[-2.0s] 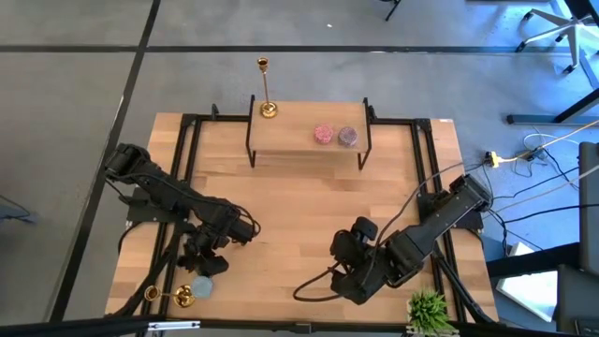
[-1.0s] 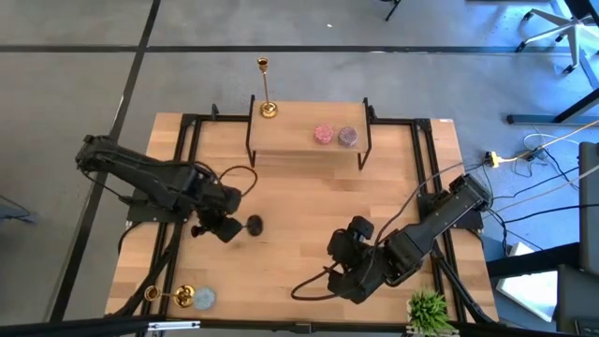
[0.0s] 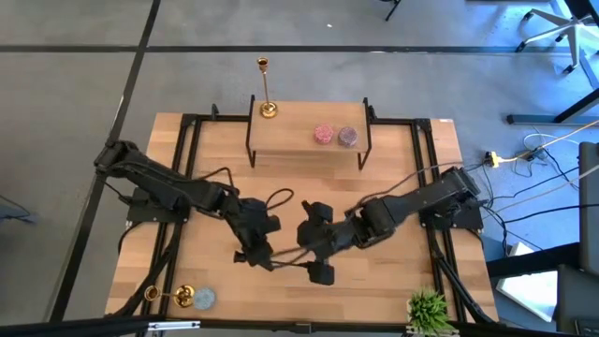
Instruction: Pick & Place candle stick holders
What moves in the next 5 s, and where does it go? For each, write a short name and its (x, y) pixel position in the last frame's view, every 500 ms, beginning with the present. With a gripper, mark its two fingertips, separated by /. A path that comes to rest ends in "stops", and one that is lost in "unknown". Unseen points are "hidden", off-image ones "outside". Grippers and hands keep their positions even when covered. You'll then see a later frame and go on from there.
black candlestick holder: (283, 263) (292, 259) (291, 259) (294, 260) (298, 261) (294, 263) (289, 206) (291, 201) (305, 201) (318, 201) (325, 197)
robot's left gripper: (272, 271)/(272, 271) (285, 266)/(285, 266) (284, 267)/(284, 267) (282, 268)/(283, 268) (293, 244)/(294, 247) (277, 179)/(281, 186) (243, 153)/(249, 156) (271, 176)/(278, 183) (264, 190)/(270, 198) (290, 175)/(293, 184) (329, 188)/(329, 197)
robot's right gripper: (299, 265)/(300, 234) (299, 270)/(299, 250) (296, 267)/(297, 254) (298, 263)/(298, 262) (302, 263)/(302, 262) (298, 269)/(299, 268) (285, 215)/(286, 214) (285, 213)/(285, 212) (307, 209)/(307, 208) (318, 213)/(318, 212) (317, 213)/(317, 213)

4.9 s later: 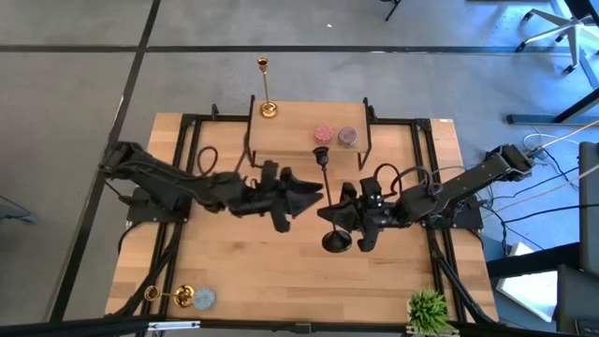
black candlestick holder: (329, 200) (308, 181) (286, 162) (264, 143) (266, 124) (265, 111) stops
robot's left gripper: (323, 187)/(323, 195) (334, 192)/(334, 198) (328, 193)/(329, 193) (266, 137)/(267, 138) (274, 115)/(274, 115) (269, 105)/(269, 106) stops
robot's right gripper: (318, 212)/(317, 212) (317, 213)/(317, 213) (317, 214)/(316, 208) (330, 217)/(327, 203) (325, 199)/(328, 185) (323, 176)/(330, 164) (322, 169)/(330, 158) stops

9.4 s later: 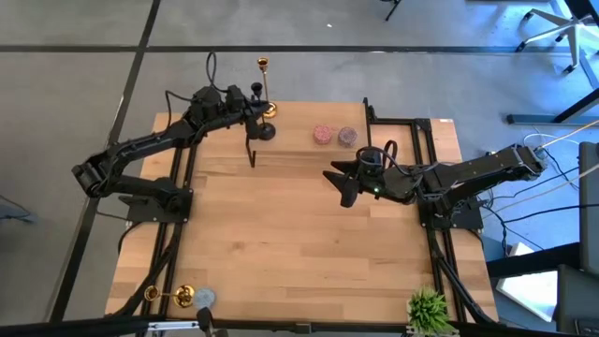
robot's left gripper: (269, 103)/(271, 106) (270, 105)/(274, 112) (260, 105)/(266, 115) (252, 112)/(259, 120) (261, 118)/(266, 126) (265, 118)/(269, 123) (266, 118)/(266, 118) (266, 114)/(266, 114) stops

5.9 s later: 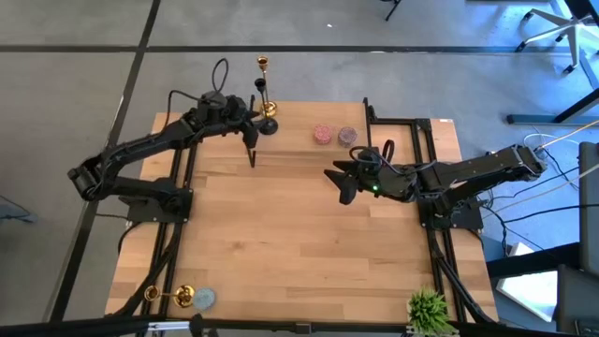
gold candlestick holder: (170, 295) (170, 295) (170, 295) (170, 295) (170, 295) (170, 295) (170, 295) (171, 292) (188, 281) (229, 263) (261, 256)
round light blue candle tin: (204, 298) (204, 298) (204, 298) (204, 298) (204, 298) (204, 298) (204, 298) (232, 292) (253, 288) stops
robot's left gripper: (260, 114)/(266, 122) (253, 132)/(257, 139) (264, 172)/(266, 176) (243, 233)/(246, 235) (203, 281)/(207, 287) (177, 289)/(180, 298) (165, 294)/(167, 301) (165, 293)/(165, 294) (186, 279)/(187, 279) (231, 262)/(231, 262) (285, 251)/(285, 251)
robot's right gripper: (324, 171)/(333, 163) (323, 177)/(331, 168) (323, 206)/(327, 195) (328, 219)/(330, 206) (328, 219)/(331, 206) (329, 222)/(331, 209) (330, 225)/(332, 211) (330, 225)/(332, 212) (330, 226)/(332, 212) (329, 226)/(330, 211) (327, 233)/(325, 217)

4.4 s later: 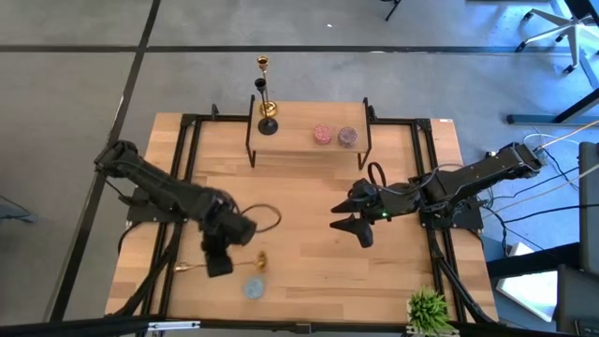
gold candlestick holder: (223, 264) (254, 258) (286, 252) (317, 245) (317, 245) (322, 245) (323, 243) (323, 243) (322, 243) (323, 240) (330, 230)
robot's left gripper: (216, 266)/(216, 267) (276, 250)/(276, 250) (306, 252)/(306, 253) (313, 246)/(313, 246) (313, 245)/(313, 246) (318, 245)/(318, 247) (342, 233)/(341, 236) (351, 217)/(350, 220) (344, 219)/(343, 222) (328, 222)/(328, 225) (314, 203)/(315, 207)
robot's right gripper: (330, 226)/(331, 212) (328, 230)/(325, 213) (330, 253)/(326, 238) (336, 257)/(333, 246) (335, 253)/(334, 250) (337, 252)/(336, 251) (337, 253)/(337, 252) (330, 253)/(330, 252) (329, 251)/(329, 250) (335, 249)/(335, 248) (345, 239)/(345, 238)

